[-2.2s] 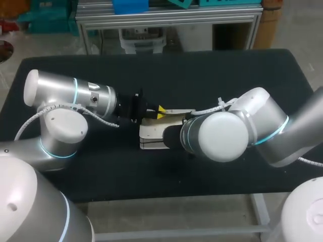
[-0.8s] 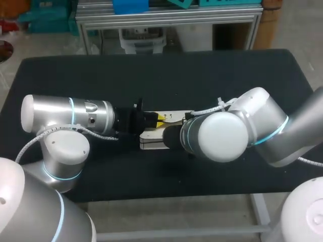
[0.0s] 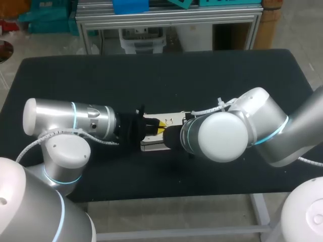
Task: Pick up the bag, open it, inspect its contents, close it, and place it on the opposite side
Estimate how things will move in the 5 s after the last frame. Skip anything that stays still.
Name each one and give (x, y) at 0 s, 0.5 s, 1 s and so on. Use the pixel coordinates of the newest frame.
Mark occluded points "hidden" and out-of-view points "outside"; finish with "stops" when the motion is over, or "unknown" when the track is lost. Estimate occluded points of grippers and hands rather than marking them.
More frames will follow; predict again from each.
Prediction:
robot's left gripper: (162, 127) (160, 123) (159, 125) (160, 129) (158, 123) (150, 117) (154, 117) (149, 120) (142, 112) (134, 111) (126, 111)
robot's right gripper: (184, 134) (184, 134) (183, 134) (183, 134) (183, 134) (183, 134) (183, 134) (182, 135) (187, 127) (195, 116) (195, 106)

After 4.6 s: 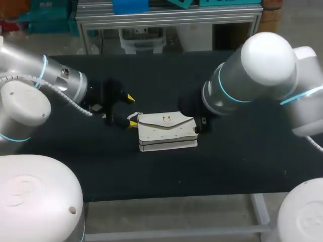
robot's left gripper: (132, 111) (126, 110) (127, 109) (126, 105) (123, 105) (123, 108) (124, 108) (125, 110) (131, 113) (132, 113) (135, 119)
robot's right gripper: (196, 113) (197, 106) (200, 105) (204, 91) (210, 88) (211, 90) (211, 90) (210, 95) (205, 99) (203, 103) (196, 113)

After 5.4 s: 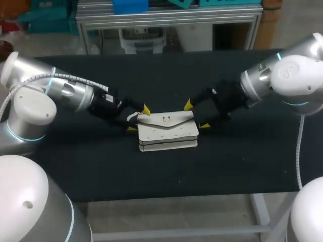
robot's right gripper: (196, 117) (191, 117) (190, 118) (188, 120) (190, 119) (191, 119) (191, 118) (191, 118) (193, 119) (194, 118) (192, 122)

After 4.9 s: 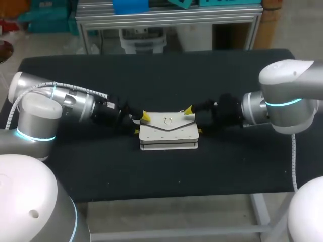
small white handbag: (169, 131) (169, 130) (169, 132) (170, 132) (170, 132) (170, 132) (170, 130) (163, 127) (149, 122) (134, 117) (116, 101)
robot's left gripper: (144, 124) (143, 122) (144, 123) (144, 125) (145, 123) (142, 126) (145, 130) (139, 126) (117, 115) (106, 110) (93, 94)
robot's right gripper: (192, 122) (192, 117) (193, 121) (193, 124) (193, 119) (199, 123) (201, 125) (215, 122) (230, 115) (232, 115) (251, 102)

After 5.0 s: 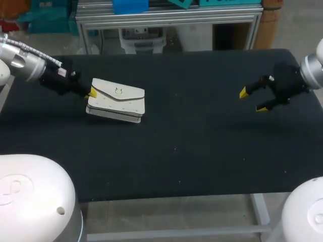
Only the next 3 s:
small white handbag: (116, 101) (87, 85) (70, 74) (68, 74) (64, 72) (61, 75) (61, 77)
robot's left gripper: (93, 94) (64, 77) (47, 66) (44, 65) (40, 64) (37, 65) (26, 63)
robot's right gripper: (251, 102) (270, 92) (272, 91) (272, 91) (277, 88) (279, 83) (280, 83)

